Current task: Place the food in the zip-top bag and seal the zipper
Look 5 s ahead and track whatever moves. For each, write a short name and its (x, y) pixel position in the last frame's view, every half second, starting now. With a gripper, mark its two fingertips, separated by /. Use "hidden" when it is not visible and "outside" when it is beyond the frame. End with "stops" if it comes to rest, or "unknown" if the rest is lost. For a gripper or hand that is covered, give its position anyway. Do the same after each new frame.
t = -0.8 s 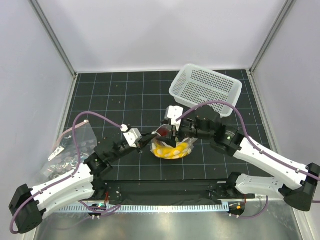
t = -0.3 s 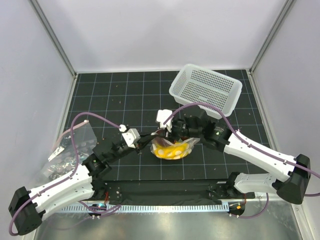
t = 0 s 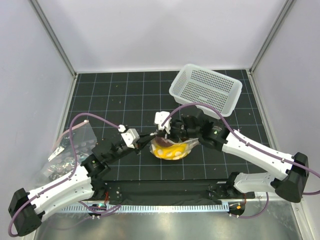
clear zip-top bag with food: (173, 146) (173, 146) (175, 147) (174, 147) (176, 148) (178, 149) (174, 146) (169, 144) (167, 143) (169, 142) (173, 144)
yellow bananas: (170, 151) (171, 152) (171, 152) (170, 152) (168, 154) (168, 153) (165, 150) (161, 148) (160, 147) (161, 147) (162, 148)
red apple: hidden (185, 140) (185, 140) hidden (190, 147) (190, 147) (186, 142) (182, 138) (181, 136) (182, 138) (184, 144)
robot's left gripper: (154, 133)/(155, 134) (151, 128)/(157, 135) (155, 131)/(159, 138) (157, 135)/(157, 136) (160, 138)/(160, 139) (162, 139)/(162, 139) (157, 133)/(157, 133) (153, 131)/(153, 131) (149, 128)/(149, 128) (149, 128)/(150, 128) (150, 125)/(157, 133)
robot's right gripper: (157, 134)/(158, 133) (161, 134)/(161, 134) (161, 135)/(161, 135) (160, 139)/(161, 133) (159, 146)/(160, 135) (158, 140)/(158, 139) (155, 135)/(156, 134) (153, 132)/(153, 131) (151, 130)/(151, 128) (155, 129)/(155, 127) (160, 132)/(161, 130)

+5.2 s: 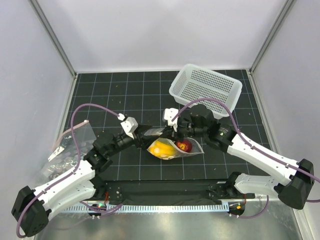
clear zip-top bag with food: (174, 145) (174, 146) (174, 146) (168, 144) (155, 142) (140, 140) (139, 140) (146, 140) (151, 138) (158, 146) (157, 167)
yellow bananas: (163, 149) (163, 153) (163, 152) (157, 149) (146, 148) (134, 146) (134, 145) (139, 146) (149, 144) (152, 151) (150, 173)
red apple: (184, 145) (185, 148) (186, 149) (180, 143) (166, 142) (152, 140) (151, 138) (158, 139) (166, 137) (174, 146) (173, 165)
robot's left gripper: (152, 126)/(159, 135) (159, 134)/(162, 140) (162, 139)/(162, 139) (152, 135)/(152, 135) (133, 127)/(134, 127) (114, 126)/(114, 126) (113, 126)/(114, 126) (118, 125)/(119, 125) (127, 123)/(134, 124) (108, 120)/(124, 118) (98, 126)/(111, 120)
robot's right gripper: (160, 135)/(160, 133) (161, 141)/(161, 140) (161, 140)/(161, 138) (156, 136)/(156, 134) (156, 133)/(156, 132) (158, 135)/(158, 134) (170, 135)/(170, 134) (174, 138)/(175, 137) (177, 131)/(183, 125) (176, 117)/(194, 111) (189, 112)/(208, 111)

